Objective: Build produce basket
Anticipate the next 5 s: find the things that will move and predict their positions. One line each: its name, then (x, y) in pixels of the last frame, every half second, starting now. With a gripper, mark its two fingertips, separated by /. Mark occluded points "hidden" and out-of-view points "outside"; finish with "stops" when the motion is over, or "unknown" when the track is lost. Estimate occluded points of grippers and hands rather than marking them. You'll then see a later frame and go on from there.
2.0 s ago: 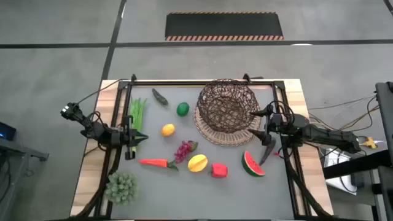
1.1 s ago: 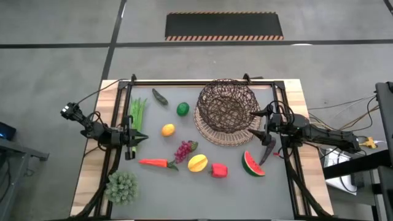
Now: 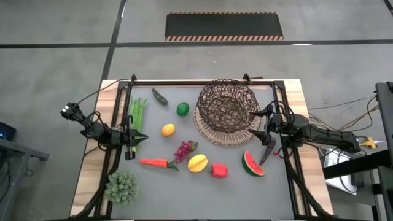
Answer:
robot's left gripper: (150, 139)/(150, 139) (150, 139)/(150, 139) (150, 139)/(150, 139) (150, 139)/(150, 139) (143, 135)/(143, 135) (137, 134)/(137, 134) (140, 115)/(140, 115) (153, 118)/(153, 118) (174, 125)/(174, 125) (173, 126)/(173, 126) (169, 123)/(172, 133)
robot's right gripper: (247, 130)/(249, 115) (247, 130)/(249, 115) (247, 130)/(249, 115) (247, 129)/(249, 115) (248, 128)/(249, 115) (248, 127)/(249, 114) (249, 118)/(253, 106) (249, 116)/(254, 105) stops

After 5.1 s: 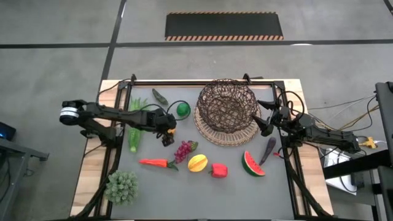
yellow lemon: (169, 130) (172, 131) (183, 130) (195, 128) (201, 137) (202, 143) (198, 134) (194, 121) (192, 114) (191, 111) (193, 110)
robot's left gripper: (168, 123)/(172, 133) (167, 126)/(171, 136) (173, 126)/(175, 134) (198, 124)/(199, 133) (207, 136)/(208, 146) (206, 139)/(206, 149) (200, 126)/(203, 136) (193, 113)/(197, 121) (191, 106)/(195, 114) (190, 105)/(195, 113) (190, 105)/(196, 115)
robot's right gripper: (250, 116)/(255, 103) (250, 116)/(255, 103) (250, 116)/(255, 103) (249, 119)/(253, 105) (249, 125)/(249, 110) (242, 125)/(242, 109) (223, 126)/(222, 108) (204, 122)/(205, 106) (194, 119)/(197, 104) (187, 113)/(192, 101) (190, 111)/(193, 104)

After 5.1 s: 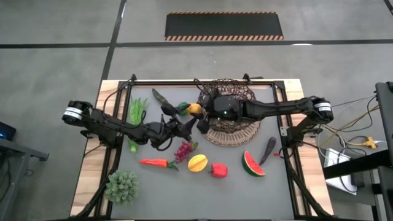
yellow lemon: (194, 109) (216, 93) hidden (222, 100) (220, 100) (216, 102) stops
robot's left gripper: (191, 105)/(197, 117) (184, 101)/(191, 113) (174, 99)/(182, 111) (171, 98)/(180, 110) (171, 98)/(180, 110) (172, 98)/(180, 110) (179, 115)/(185, 129) (181, 134)/(185, 147) (179, 141)/(183, 153) (182, 142)/(186, 153) (183, 144)/(186, 152)
robot's right gripper: (192, 111)/(196, 104) (214, 96)/(220, 91) (218, 99)/(223, 95) (217, 99)/(223, 95) (217, 98)/(225, 92) (219, 93)/(227, 87) (226, 109)/(232, 99) (227, 143)/(227, 129) (230, 153)/(227, 139) stops

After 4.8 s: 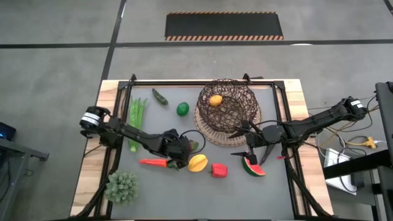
purple grape bunch: (185, 150) (186, 150) (189, 145) (195, 147) (200, 150) (199, 147) (196, 146) (195, 144) (198, 140) (201, 134) (204, 129)
robot's left gripper: (183, 142)/(187, 153) (184, 145)/(186, 150) (185, 144)/(186, 146) (188, 140)/(188, 142) (198, 147)/(199, 150) (197, 144)/(197, 146) (197, 141)/(197, 144) (197, 139)/(198, 141) (197, 139)/(198, 141) (196, 136)/(198, 144) (190, 129)/(193, 141)
robot's right gripper: (231, 153)/(228, 139) (231, 153)/(228, 139) (231, 153)/(228, 139) (227, 154)/(224, 139) (220, 153)/(219, 137) (211, 150)/(211, 134) (202, 149)/(202, 134) (201, 147)/(200, 138) (200, 143)/(200, 142) (201, 142)/(201, 142) (205, 131)/(206, 130)

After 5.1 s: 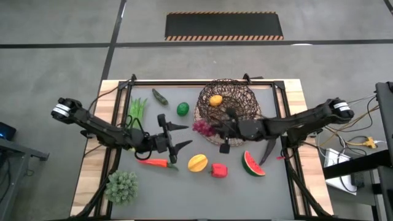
purple grape bunch: (205, 128) (226, 104) (235, 94) stops
robot's left gripper: (189, 128)/(192, 140) (179, 124)/(183, 136) (173, 118)/(178, 130) (172, 118)/(177, 130) (172, 118)/(177, 130) (172, 119)/(177, 131) (179, 125)/(182, 137) (179, 122)/(185, 131) (178, 117)/(184, 125) (179, 111)/(186, 118) (177, 108)/(185, 113)
robot's right gripper: (209, 126)/(209, 125) (231, 103)/(231, 102) (237, 91)/(237, 91) (236, 94)/(236, 94) (237, 91)/(239, 88) (237, 88)/(242, 83) (232, 102)/(235, 96) (223, 138)/(222, 129) (228, 136)/(227, 127) (233, 136)/(232, 128) (233, 137)/(232, 128)

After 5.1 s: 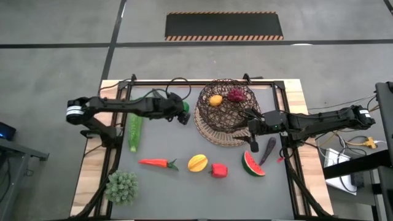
green lime: (182, 109) (182, 109) (182, 109) (182, 109) (182, 109) (181, 104) (184, 104) (192, 119) (199, 128) (202, 131) (202, 131)
robot's left gripper: (177, 107)/(185, 112) (177, 107)/(184, 113) (176, 105)/(185, 112) (179, 103)/(188, 111) (179, 105)/(186, 110) (179, 100)/(185, 105) (180, 100)/(187, 108) (187, 116)/(192, 127) (196, 127)/(199, 138) stops
robot's right gripper: (233, 137)/(232, 128) (233, 137)/(232, 128) (233, 137)/(232, 128) (233, 137)/(232, 128) (233, 137)/(232, 128) (233, 136)/(232, 128) (232, 136)/(231, 127) (233, 134)/(232, 125) (219, 134)/(218, 125) (207, 136)/(206, 124) (205, 136)/(204, 124)

